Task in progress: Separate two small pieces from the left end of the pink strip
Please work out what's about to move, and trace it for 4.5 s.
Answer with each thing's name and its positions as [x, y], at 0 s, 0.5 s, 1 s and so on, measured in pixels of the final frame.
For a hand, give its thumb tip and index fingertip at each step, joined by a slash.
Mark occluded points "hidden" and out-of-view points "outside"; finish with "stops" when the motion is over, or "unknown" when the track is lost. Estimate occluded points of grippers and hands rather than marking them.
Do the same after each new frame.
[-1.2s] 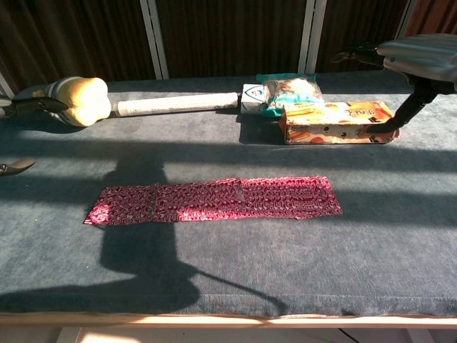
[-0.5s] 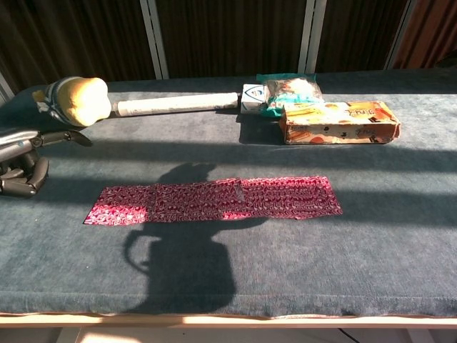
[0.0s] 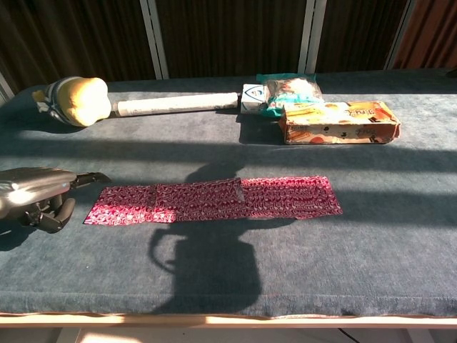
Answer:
pink patterned piece: [109, 205] [109, 205] [96, 201] [64, 187] stops
pink patterned piece: [116, 206] [116, 206] [116, 206] [116, 206] [116, 206] [116, 206] [112, 206] [81, 212] [46, 231] [38, 238]
left robot hand: [72, 199]/[111, 181] [81, 218]/[121, 200] [71, 214]/[108, 197] [44, 191]/[75, 179] [64, 196]/[102, 179] [76, 222]/[119, 203] [70, 230]/[112, 210] [33, 241]/[79, 217] [3, 249]/[46, 222] outside
right robot hand: outside [443, 85]/[455, 69] [443, 90]/[456, 69] [441, 94]/[456, 67] [438, 98]/[456, 67] [441, 100]/[456, 69] [444, 100]/[456, 69] [445, 102]/[456, 70] [442, 99]/[456, 68] outside

